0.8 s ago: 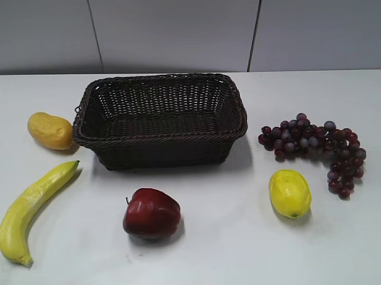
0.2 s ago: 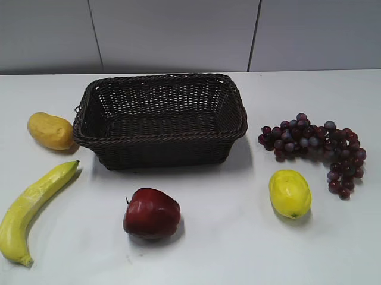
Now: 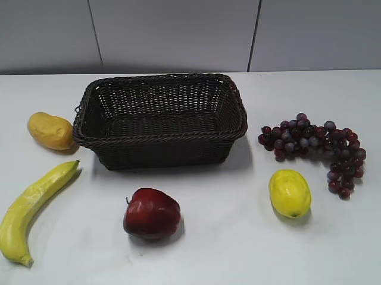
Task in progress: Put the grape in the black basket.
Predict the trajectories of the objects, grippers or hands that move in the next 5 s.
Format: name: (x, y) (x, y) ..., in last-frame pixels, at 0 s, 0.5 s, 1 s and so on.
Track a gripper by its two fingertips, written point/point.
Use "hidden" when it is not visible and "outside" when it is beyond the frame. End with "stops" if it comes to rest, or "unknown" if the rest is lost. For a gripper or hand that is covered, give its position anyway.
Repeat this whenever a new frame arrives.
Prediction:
bunch of purple grapes: (320, 148) (320, 148) (320, 148) (320, 148) (321, 150) (322, 152) (317, 105) (266, 62) (190, 47) (183, 102) (183, 119)
robot's right gripper: outside outside outside (317, 126)/(348, 112) (293, 142)/(318, 129) (295, 148)/(307, 142) (305, 105)/(316, 100) outside outside (164, 91)/(173, 84) (169, 73)/(193, 55)

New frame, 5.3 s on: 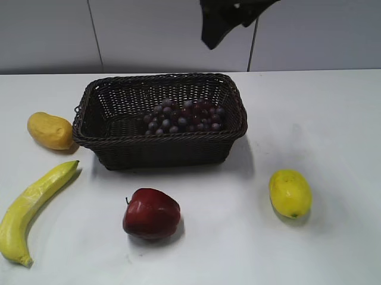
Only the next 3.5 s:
robot's right gripper: (208, 41)/(239, 23) (337, 26)/(376, 17) outside outside stops

